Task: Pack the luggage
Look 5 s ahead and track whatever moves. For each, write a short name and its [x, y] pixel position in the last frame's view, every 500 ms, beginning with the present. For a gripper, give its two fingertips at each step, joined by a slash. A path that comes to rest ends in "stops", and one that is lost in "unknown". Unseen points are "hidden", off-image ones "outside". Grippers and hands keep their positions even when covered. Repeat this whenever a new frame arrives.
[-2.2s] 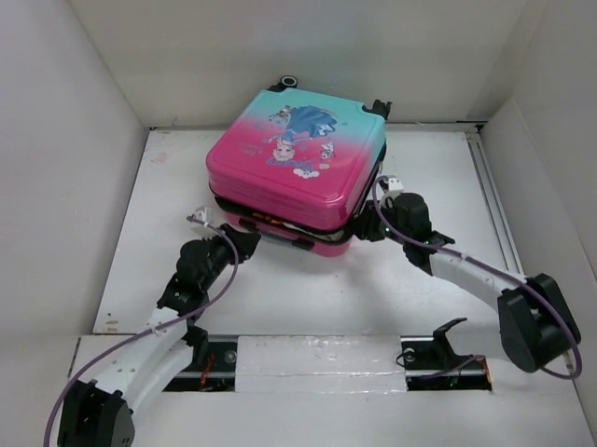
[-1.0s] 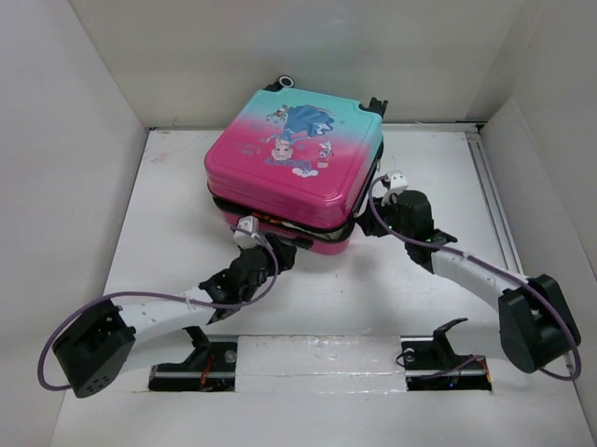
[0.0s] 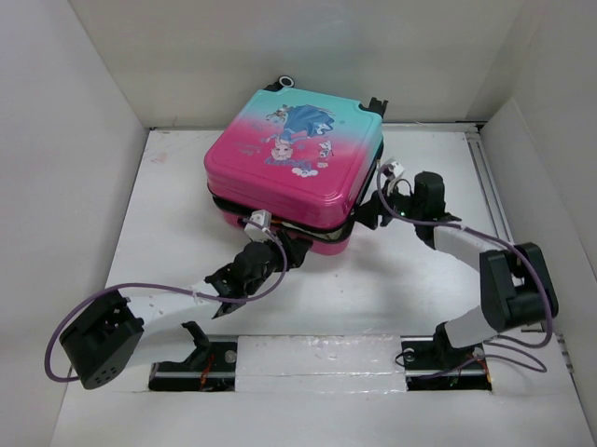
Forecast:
pink and turquoise suitcase: [296, 169] [296, 169] [297, 169] [301, 167] [302, 168] [304, 172] [308, 176] [313, 181] [319, 180] [324, 177] [327, 177]
robot's left gripper: [291, 247]/[306, 245] [302, 249]/[316, 248] [313, 241]/[326, 241] [325, 237]/[338, 237] [335, 242]/[348, 242] [282, 225]/[309, 224] [184, 181]/[198, 158] [215, 212]/[221, 202] [233, 217]/[240, 211] [242, 210]/[248, 205] [251, 211]/[256, 207]
robot's right gripper: [351, 215]/[360, 207] [352, 221]/[357, 214] [356, 221]/[356, 221] [362, 233]/[362, 233] [345, 239]/[345, 239] [340, 251]/[340, 251] [342, 255]/[342, 255] [373, 245]/[373, 245] [356, 256]/[356, 256] [363, 251]/[363, 251] [333, 264]/[333, 264]

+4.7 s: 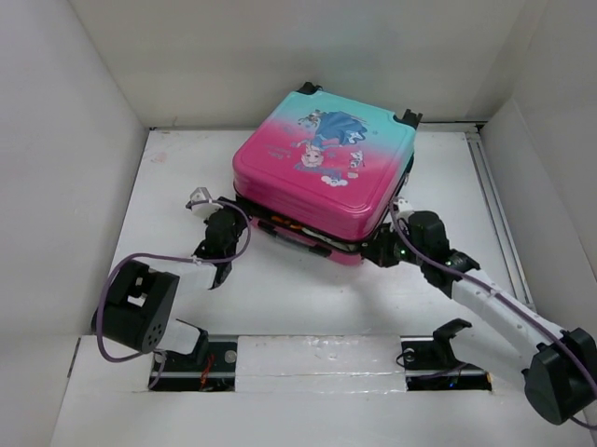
pink and turquoise suitcase: [325, 175] [328, 179] [339, 171] [340, 172] [340, 172] [338, 172] [338, 172] [338, 172] [338, 172] [324, 172] [313, 187]
robot's left gripper: [243, 208]/[249, 203] [264, 213]/[269, 210] [321, 252]/[323, 252] [338, 255]/[340, 255] [347, 260]/[349, 260] [336, 260]/[339, 259] [303, 261]/[321, 263] [247, 154]/[266, 141] [220, 131]/[232, 114] [233, 170]/[245, 154] [226, 216]/[240, 200]
robot's right gripper: [359, 253]/[359, 253] [327, 265]/[327, 265] [357, 247]/[357, 247] [359, 253]/[359, 253] [342, 256]/[342, 256] [319, 253]/[325, 251] [316, 265]/[330, 257] [356, 183]/[356, 183] [427, 179]/[432, 182] [400, 173]/[406, 174] [375, 147]/[381, 148]

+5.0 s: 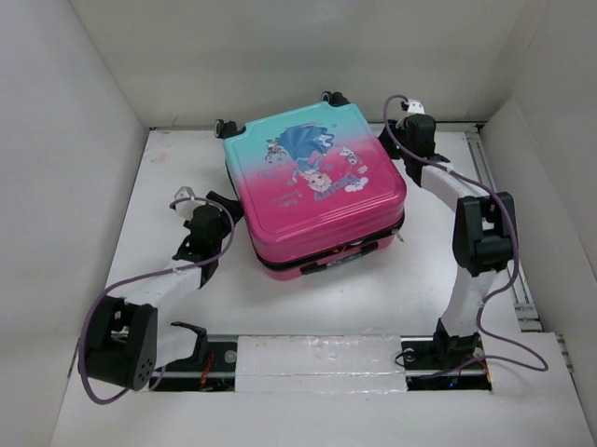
pink and turquoise suitcase: [312, 188] [319, 185] [320, 184] [324, 183] [326, 183] [326, 183] [326, 183] [326, 183] [324, 183] [321, 180] [305, 175]
robot's left gripper: [224, 218]/[239, 202] [228, 207]/[244, 193] [247, 205]/[250, 202] [277, 252]/[282, 251] [305, 273]/[314, 274] [311, 272]/[320, 274] [314, 272]/[323, 274] [317, 272]/[325, 274] [316, 272]/[324, 274] [321, 268]/[329, 270] [315, 255]/[324, 257]
robot's right gripper: [371, 144]/[377, 144] [328, 115]/[341, 113] [385, 188]/[386, 188] [411, 224]/[420, 226] [414, 202]/[426, 204] [411, 209]/[419, 209] [408, 213]/[412, 215] [404, 216]/[406, 220] [415, 203]/[427, 205] [410, 195]/[418, 196] [380, 211]/[386, 209]

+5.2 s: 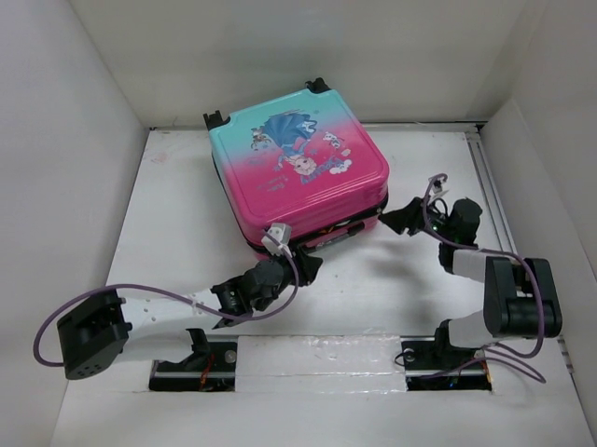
pink and turquoise suitcase: [297, 172] [296, 173] [295, 174] [295, 169] [302, 172] [306, 175] stops
robot's left gripper: [312, 257]/[321, 258] [304, 262]/[323, 263] [320, 249]/[334, 250] [327, 246]/[338, 246] [285, 252]/[303, 247] [267, 239]/[273, 236] [276, 263]/[292, 256] [295, 256]/[310, 250] [313, 251]/[315, 251] [314, 256]/[316, 256] [287, 257]/[299, 249]
robot's right gripper: [379, 215]/[387, 213] [372, 219]/[375, 219] [369, 228]/[370, 227] [349, 242]/[351, 241] [365, 240]/[367, 239] [370, 244]/[372, 244] [370, 245]/[371, 244] [368, 246]/[370, 246] [365, 250]/[367, 249] [354, 259]/[355, 258] [352, 262]/[353, 261]

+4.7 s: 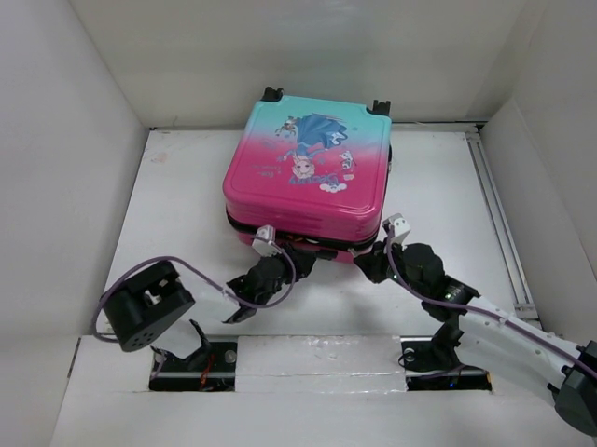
pink and turquoise suitcase: [310, 177] [310, 178] [310, 181] [312, 181] [315, 178] [325, 176] [335, 176] [344, 178] [346, 179] [347, 180] [350, 181]
robot's left gripper: [303, 258]/[313, 255] [287, 251]/[296, 245] [287, 254]/[297, 246] [297, 251]/[302, 246] [296, 248]/[302, 243] [285, 237]/[290, 233] [303, 243]/[307, 240] [311, 247]/[316, 244] [318, 253]/[323, 250] [324, 259]/[329, 256] [328, 260]/[333, 258]
robot's right gripper: [353, 260]/[355, 259] [352, 262]/[353, 261] [354, 265]/[355, 264] [355, 264]/[357, 263] [342, 264]/[344, 263] [319, 262]/[320, 261] [331, 267]/[331, 267] [285, 257]/[285, 257] [321, 255]/[321, 255] [329, 239]/[330, 239] [329, 236]/[332, 236]

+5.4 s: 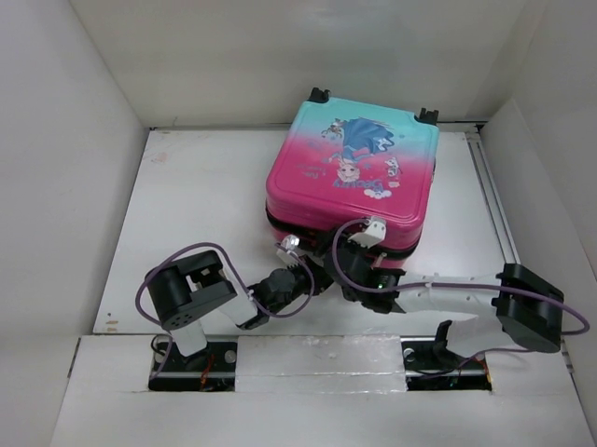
pink and turquoise suitcase: [353, 181] [358, 174] [360, 171] [360, 171] [351, 167] [320, 169] [304, 178] stops
robot's left gripper: [338, 272]/[340, 272] [340, 275]/[342, 274] [307, 230]/[322, 228] [239, 162]/[256, 144] [258, 188]/[273, 174] [239, 224]/[256, 210] [265, 246]/[281, 242] [259, 225]/[272, 221] [258, 246]/[271, 242] [256, 253]/[269, 249] [262, 257]/[276, 253]
robot's right gripper: [323, 232]/[342, 238] [358, 222]/[380, 227] [383, 211]/[385, 212] [455, 157]/[462, 161] [425, 165]/[432, 168] [379, 143]/[384, 143] [360, 129]/[371, 128] [372, 134]/[380, 133] [407, 212]/[407, 212] [405, 226]/[410, 227] [385, 201]/[393, 199]

